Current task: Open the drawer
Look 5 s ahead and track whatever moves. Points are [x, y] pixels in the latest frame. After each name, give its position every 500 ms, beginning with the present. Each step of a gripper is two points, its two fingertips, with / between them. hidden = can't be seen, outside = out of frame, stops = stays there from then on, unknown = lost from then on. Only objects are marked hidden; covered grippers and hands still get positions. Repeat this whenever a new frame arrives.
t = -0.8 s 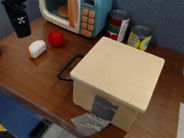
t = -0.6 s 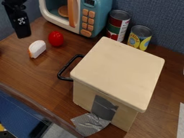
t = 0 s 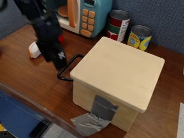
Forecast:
wooden drawer with red front and black handle: [112, 81] [112, 81] [112, 81] [111, 80] [107, 78] [100, 75] [95, 72] [91, 70] [86, 68] [82, 66] [80, 65]
black robot gripper: [62, 69]/[49, 60] [73, 71]/[62, 69] [71, 71]/[64, 69] [69, 70]/[65, 68] [64, 65]/[61, 63] [57, 60]/[54, 59] [52, 59]/[49, 57] [47, 57]/[44, 55] [42, 54]/[39, 52] [39, 52]/[36, 50] [36, 51]/[33, 50]

